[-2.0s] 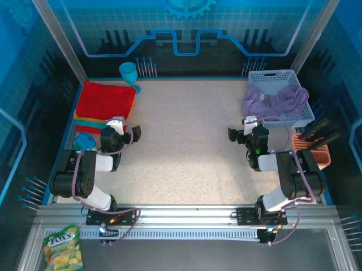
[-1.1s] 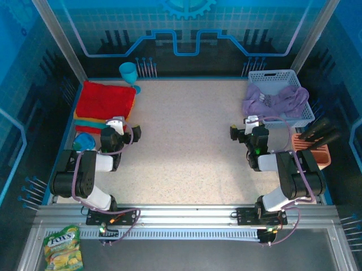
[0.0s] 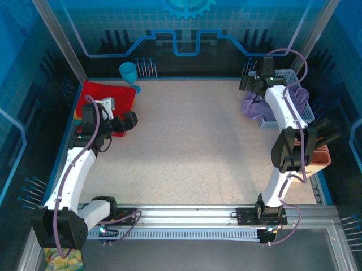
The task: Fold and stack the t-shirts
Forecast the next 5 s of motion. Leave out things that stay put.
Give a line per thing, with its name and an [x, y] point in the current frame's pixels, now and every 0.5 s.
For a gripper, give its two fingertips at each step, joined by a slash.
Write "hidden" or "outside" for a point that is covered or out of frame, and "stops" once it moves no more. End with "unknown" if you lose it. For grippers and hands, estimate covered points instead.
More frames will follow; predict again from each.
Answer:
purple t-shirt: [275, 102] [275, 102] [275, 102] [275, 102] [275, 102] [275, 102] [275, 101] [258, 98] [239, 94] [230, 96] [229, 96]
light blue plastic basket: [279, 98] [279, 98] [279, 98] [279, 98] [279, 98] [279, 98] [280, 98] [269, 100] [258, 104] stops
robot's left gripper: [116, 121]/[134, 116] [121, 123]/[139, 120] [122, 123]/[140, 120] [122, 123]/[140, 120] [122, 123]/[140, 120] [122, 124]/[140, 121] [122, 124]/[140, 121] [122, 124]/[140, 121] [126, 122]/[143, 118] [183, 113]/[197, 113] [211, 94]/[220, 95]
robot's right gripper: [245, 85]/[263, 89] [245, 102]/[258, 105] [248, 100]/[254, 102] [241, 100]/[250, 101] [242, 103]/[251, 103] [247, 104]/[247, 104] [240, 96]/[241, 96] [228, 68]/[229, 68] [224, 53]/[224, 52] [204, 69]/[205, 69] [202, 78]/[202, 77]

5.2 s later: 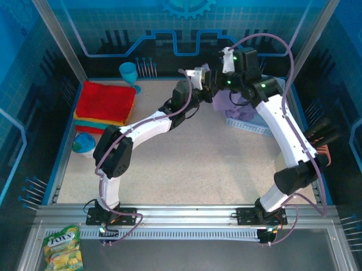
purple t-shirt: [231, 95] [197, 82] [164, 69] [167, 105] [174, 107] [196, 88] [200, 102] [183, 133] [181, 135] stops
light blue plastic basket: [256, 104] [257, 102] [257, 100] [257, 100] [270, 101] stops
robot's left gripper: [216, 83]/[217, 83] [203, 16]/[204, 16] [171, 32]/[172, 32] [167, 65]/[167, 65] [179, 72]/[180, 72] [207, 34]/[207, 34] [170, 99]/[173, 97] [137, 143]/[149, 132] [132, 158]/[145, 147] [126, 162]/[140, 151] [141, 179]/[149, 169]
robot's right gripper: [206, 78]/[215, 77] [217, 104]/[235, 105] [201, 117]/[218, 119] [192, 109]/[209, 114] [221, 106]/[238, 113] [221, 114]/[238, 122] [229, 130]/[245, 138] [223, 136]/[240, 141] [221, 143]/[233, 147] [228, 145]/[232, 147] [225, 138]/[225, 138]

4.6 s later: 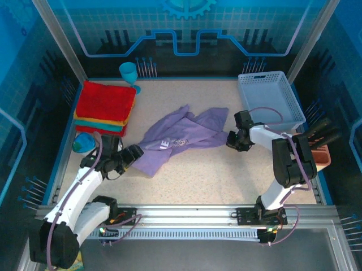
purple t-shirt: [179, 137] [179, 138] [179, 138] [179, 138] [179, 138] [179, 138] [179, 138] [179, 138] [180, 138] [184, 133] [188, 125]
robot's left gripper: [130, 164]/[141, 154] [144, 180]/[153, 171] [146, 175]/[147, 173] [143, 167]/[153, 159] [141, 173]/[152, 164] [143, 170]/[153, 163] [140, 169]/[151, 162] [140, 171]/[150, 164] [140, 171]/[147, 166] [143, 154]/[143, 154] [132, 124]/[133, 124]
robot's right gripper: [230, 146]/[231, 146] [225, 137]/[225, 137] [231, 132]/[231, 133] [228, 135]/[238, 140] [226, 139]/[234, 143] [225, 139]/[233, 143] [220, 132]/[227, 134] [223, 137]/[230, 139] [225, 138]/[226, 138] [233, 131]/[234, 131] [243, 131]/[243, 131]

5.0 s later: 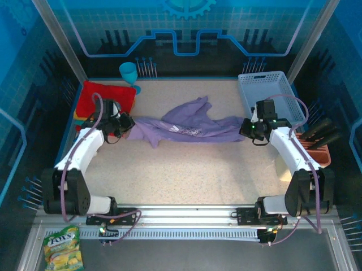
purple t-shirt: [188, 125] [189, 130] [188, 133] [187, 134] [187, 134] [191, 125] [193, 98] [179, 72] [184, 99] [185, 130] [184, 138]
robot's left gripper: [133, 124]/[133, 124] [137, 139]/[137, 139] [136, 152]/[143, 146] [131, 158]/[140, 152] [135, 168]/[143, 164] [142, 133]/[142, 132] [130, 45]/[130, 45] [117, 15]/[118, 15] [129, 98]/[129, 98] [128, 156]/[128, 156] [125, 184]/[131, 176]
robot's right gripper: [243, 131]/[243, 131] [246, 132]/[247, 132] [246, 132]/[246, 132] [244, 132]/[245, 133] [244, 133]/[244, 133] [243, 129]/[244, 129] [243, 71]/[243, 72] [248, 42]/[249, 42] [243, 103]/[244, 104] [245, 148]/[245, 148] [245, 159]/[255, 165]

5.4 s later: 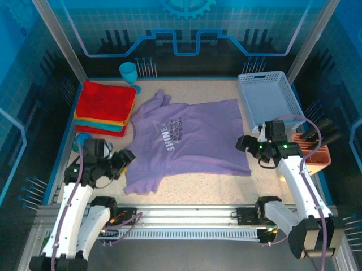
robot's left gripper: [127, 168]/[134, 158] [139, 120]/[150, 115] [144, 93]/[156, 91] [146, 95]/[157, 93] [146, 95]/[157, 93] [146, 94]/[158, 92] [147, 96]/[159, 94] [148, 93]/[159, 91] [149, 88]/[161, 87] [156, 95]/[166, 94] [161, 97]/[161, 97]
robot's right gripper: [239, 145]/[255, 152] [223, 118]/[239, 122] [224, 96]/[236, 99] [228, 94]/[237, 96] [231, 100]/[239, 102] [230, 98]/[238, 100] [229, 102]/[236, 103] [232, 102]/[233, 102] [239, 92]/[239, 92] [232, 111]/[232, 111] [233, 108]/[233, 108]

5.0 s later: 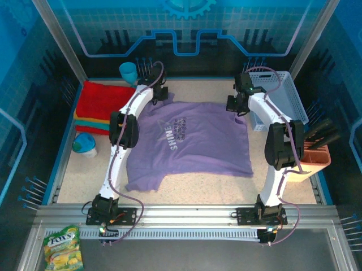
purple t-shirt: [187, 140] [187, 138] [186, 144] [186, 151] stops
robot's left gripper: [161, 98]/[161, 98] [149, 88]/[149, 88] [148, 137]/[157, 139] [142, 116]/[154, 114] [156, 125]/[166, 124] [164, 123]/[164, 123] [154, 132]/[154, 132] [138, 155]/[151, 154] [157, 154]/[168, 154] [160, 150]/[169, 149] [165, 144]/[165, 144]
robot's right gripper: [232, 108]/[233, 108] [240, 105]/[240, 105] [242, 133]/[243, 133] stops

